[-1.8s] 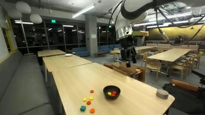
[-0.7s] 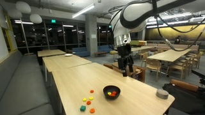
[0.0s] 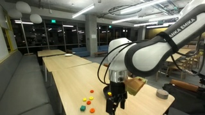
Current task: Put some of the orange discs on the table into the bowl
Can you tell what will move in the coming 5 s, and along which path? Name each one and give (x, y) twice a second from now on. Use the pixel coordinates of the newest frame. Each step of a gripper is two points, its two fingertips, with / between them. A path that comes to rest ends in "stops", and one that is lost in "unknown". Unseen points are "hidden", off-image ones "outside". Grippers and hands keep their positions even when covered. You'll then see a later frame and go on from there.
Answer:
orange disc: hidden hidden hidden hidden hidden hidden hidden hidden hidden (100, 102) (106, 94)
gripper: (122, 107)/outside outside outside outside outside outside outside outside outside (101, 101)/(97, 102) (107, 89)/(103, 89)

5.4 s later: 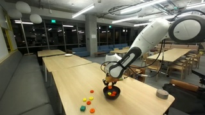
orange disc: (110, 87) (114, 93) stops
gripper: (112, 87)/(108, 88) (115, 89)/(109, 90) (113, 91)/(105, 93) (107, 96)/(97, 99) (103, 105)/(92, 109) (101, 109)/(90, 114) (100, 111)/(89, 114) (100, 109)/(89, 112) (100, 109)/(89, 112) (97, 110)/(90, 112) (96, 109)/(91, 110)

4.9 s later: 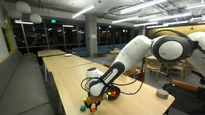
orange disc: (94, 110) (96, 103) (100, 91) (105, 88) (109, 89) (109, 94) stops
gripper: (96, 109)/(91, 111) (97, 103)/(93, 104) (101, 91)/(97, 91) (107, 87)/(103, 88) (112, 89)/(108, 90) (113, 89)/(106, 91) (107, 89)/(98, 90) (100, 94)/(91, 96) (98, 101)/(87, 103) (96, 104)/(86, 106) (95, 104)/(85, 106)

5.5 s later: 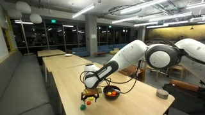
red-orange disc: (89, 103) (89, 103) (89, 103) (89, 103) (90, 102) (92, 99) (95, 92) (103, 88) (108, 89) (107, 93) (107, 95)
gripper: (95, 102)/(85, 103) (96, 101)/(86, 102) (95, 102)/(86, 103) (94, 102)/(86, 104) (93, 102)/(88, 103) (94, 100)/(90, 100) (96, 92)/(92, 93) (105, 87)/(101, 88) (112, 87)/(109, 89) (114, 89)/(108, 93) (108, 89)/(100, 92)

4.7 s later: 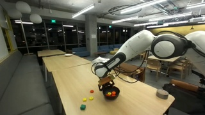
yellow disc: (91, 98) (91, 98) (91, 98) (91, 98) (91, 98) (91, 98) (91, 98) (91, 98) (92, 98) (94, 96) (98, 90)
gripper: (113, 89)/(105, 93) (106, 89)/(97, 92) (102, 93)/(92, 95) (100, 98)/(90, 100) (99, 100)/(89, 102) (97, 100)/(88, 101) (98, 98)/(89, 99) (98, 98)/(89, 99) (95, 98)/(91, 98) (96, 96)/(92, 96) (97, 88)/(93, 89)

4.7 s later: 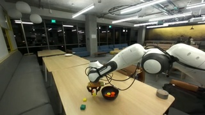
yellow disc: (94, 94) (99, 88) (106, 85) (111, 89) (109, 96) stops
gripper: (96, 94)/(92, 94) (98, 86)/(94, 87) (109, 84)/(105, 85) (114, 88)/(110, 89) (115, 89)/(107, 92) (110, 89)/(101, 90) (106, 91)/(97, 93) (102, 91)/(93, 92) (97, 91)/(89, 92) (96, 93)/(88, 95) (96, 92)/(88, 93)

